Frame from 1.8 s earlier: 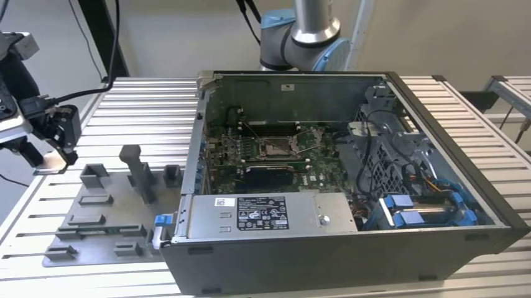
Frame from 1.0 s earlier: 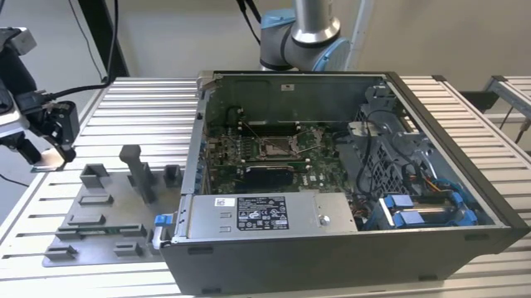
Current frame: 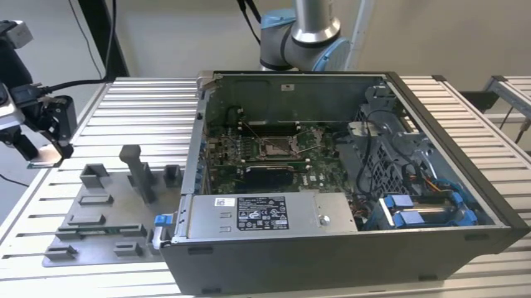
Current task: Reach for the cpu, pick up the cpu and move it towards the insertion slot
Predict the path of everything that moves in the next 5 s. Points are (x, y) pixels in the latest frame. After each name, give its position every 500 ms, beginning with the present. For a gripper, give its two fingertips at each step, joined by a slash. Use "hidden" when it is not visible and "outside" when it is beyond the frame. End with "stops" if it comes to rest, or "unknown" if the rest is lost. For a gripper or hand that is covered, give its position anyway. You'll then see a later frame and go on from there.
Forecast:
square silver CPU: (46, 156) (44, 154) (42, 152) (39, 149) (37, 146) (34, 142) (32, 139) (30, 136) (28, 134) (27, 132) (25, 130)
gripper: (58, 155)/(58, 155) (56, 152)/(56, 152) (54, 150)/(54, 150) (52, 146)/(52, 146) (49, 143)/(49, 143) (47, 140)/(47, 140) (45, 137)/(45, 137) (42, 133)/(42, 133) (39, 129)/(39, 129) stops

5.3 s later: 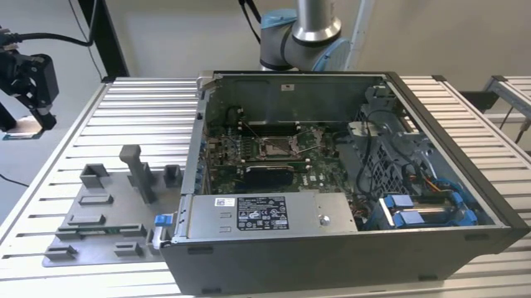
square silver CPU: (24, 128) (32, 128) (37, 127) (40, 127) (42, 127) (48, 127) (61, 127) (69, 127) (79, 126) (90, 126) (100, 126)
gripper: (38, 126)/(38, 126) (44, 126)/(44, 126) (52, 126)/(52, 126) (53, 126)/(53, 126) (55, 126)/(55, 126) (62, 125)/(62, 125) (74, 125)/(74, 125) (82, 125)/(82, 125) (91, 125)/(91, 125) (102, 125)/(102, 125) (111, 124)/(111, 124)

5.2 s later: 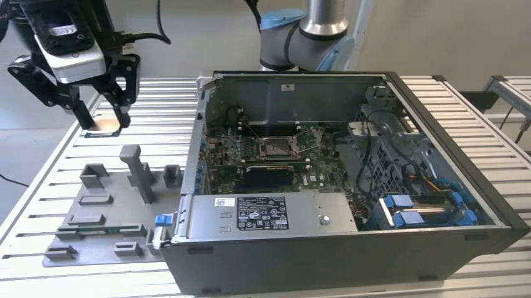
square silver CPU: (104, 126) (111, 125) (118, 125) (124, 125) (131, 125) (137, 125) (143, 124) (151, 124) (159, 124) (167, 124) (175, 124)
gripper: (114, 124)/(114, 124) (121, 124)/(121, 124) (128, 124)/(128, 124) (134, 124)/(134, 124) (141, 124)/(141, 124) (147, 123)/(147, 123) (153, 123)/(153, 123) (160, 123)/(160, 123) (167, 123)/(167, 123) (174, 123)/(174, 123) (182, 122)/(182, 122)

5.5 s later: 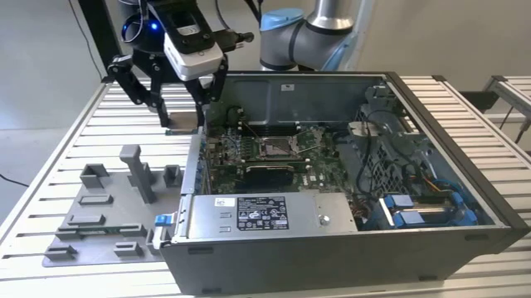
square silver CPU: (183, 123) (190, 123) (200, 123) (211, 123) (218, 122) (226, 122) (233, 122) (242, 122) (251, 121) (261, 121) (270, 121)
gripper: (190, 122)/(190, 122) (198, 122)/(198, 122) (211, 122)/(211, 122) (218, 122)/(218, 122) (225, 121)/(225, 121) (232, 121)/(232, 121) (239, 121)/(239, 121) (248, 121)/(248, 121) (257, 121)/(257, 121) (266, 120)/(266, 120) (275, 120)/(275, 120)

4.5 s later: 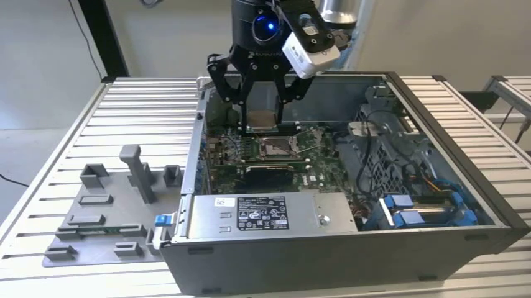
square silver CPU: (261, 121) (270, 121) (279, 121) (287, 120) (294, 120) (302, 119) (302, 118) (302, 117) (302, 116) (302, 115) (301, 112)
gripper: (266, 120)/(266, 120) (275, 120)/(275, 120) (284, 120)/(284, 120) (292, 120)/(292, 120) (300, 119)/(300, 119) (305, 119)/(305, 119) (306, 119)/(306, 119) (305, 118)/(305, 118) (305, 117)/(305, 117) (304, 114)/(304, 114) (304, 112)/(304, 112)

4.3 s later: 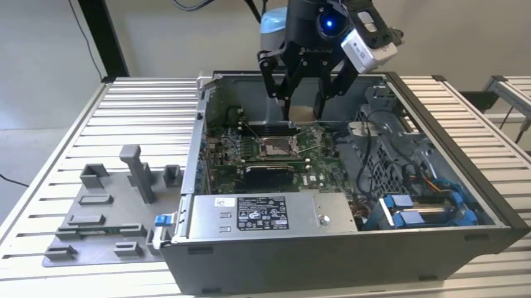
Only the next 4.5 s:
square silver CPU: (302, 116) (301, 113) (300, 111) (299, 108) (299, 106) (299, 105) (299, 105) stops
gripper: (305, 116)/(305, 116) (304, 113)/(304, 113) (303, 111)/(303, 111) (302, 108)/(302, 108) (301, 106)/(301, 106) (301, 105)/(301, 105) stops

